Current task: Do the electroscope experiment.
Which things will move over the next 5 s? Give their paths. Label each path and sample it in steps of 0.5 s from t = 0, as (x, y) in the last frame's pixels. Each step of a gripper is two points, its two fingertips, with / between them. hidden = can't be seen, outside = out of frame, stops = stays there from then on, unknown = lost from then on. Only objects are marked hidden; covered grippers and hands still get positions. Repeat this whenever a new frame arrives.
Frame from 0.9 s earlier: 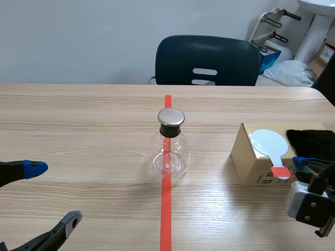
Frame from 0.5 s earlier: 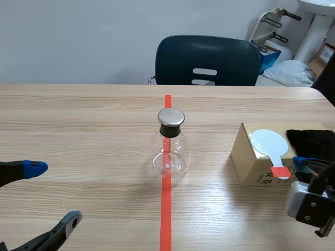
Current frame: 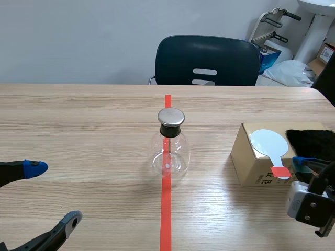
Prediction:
robot's right gripper: (296, 162)/(296, 162) (296, 162)/(296, 161) (333, 125)/(333, 125) outside outside outside (324, 190)/(324, 189) (295, 194)/(310, 165) (275, 202)/(291, 171) (274, 185)/(291, 155) (281, 171)/(281, 170)

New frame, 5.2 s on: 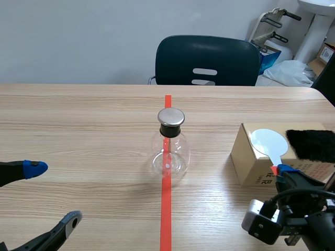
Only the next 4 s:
white round paddle with red-taped handle: (271, 150) (296, 120) hidden hidden hidden (276, 76) (247, 86) (213, 101) (190, 115)
robot's left gripper: (43, 171)/(75, 211) (43, 171)/(75, 211) (43, 171)/(75, 211) (58, 184)/(61, 188) (106, 171)/(106, 171) (138, 157)/(138, 157) stops
robot's right gripper: (281, 170)/(281, 169) (311, 140)/(311, 139) outside outside outside (331, 79)/(332, 78) (260, 103)/(260, 102) (226, 118)/(226, 117) (207, 132)/(207, 131)

